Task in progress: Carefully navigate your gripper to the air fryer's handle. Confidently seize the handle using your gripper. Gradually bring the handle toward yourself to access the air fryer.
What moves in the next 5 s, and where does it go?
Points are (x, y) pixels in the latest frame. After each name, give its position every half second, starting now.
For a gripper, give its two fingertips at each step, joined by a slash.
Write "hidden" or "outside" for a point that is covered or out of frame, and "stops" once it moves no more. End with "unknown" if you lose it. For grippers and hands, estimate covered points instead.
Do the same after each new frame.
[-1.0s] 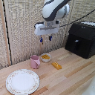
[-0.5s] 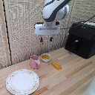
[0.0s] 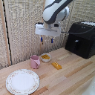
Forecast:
gripper: (51, 42)/(43, 41) (53, 43)/(46, 42) (57, 45)/(51, 44) (62, 45)/(57, 43) (68, 41)/(62, 39) (73, 40)/(67, 38) (77, 41)/(71, 38) (78, 43)/(73, 41) (79, 45)/(73, 42) (78, 46)/(73, 44) (77, 46)/(74, 45)

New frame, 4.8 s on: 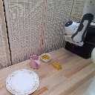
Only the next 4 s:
black air fryer basket with handle: (79, 45) (79, 45) (78, 46) (77, 46) (76, 47) (75, 48) (74, 49) (73, 50) (72, 51)
gripper: (77, 46)/(74, 45) (77, 47)/(74, 46) (75, 48)/(72, 47) (74, 48)/(71, 47) (71, 48)/(68, 47) (69, 49)/(67, 48) (69, 50)/(66, 48) (67, 51)/(64, 50) (67, 54)/(61, 52)

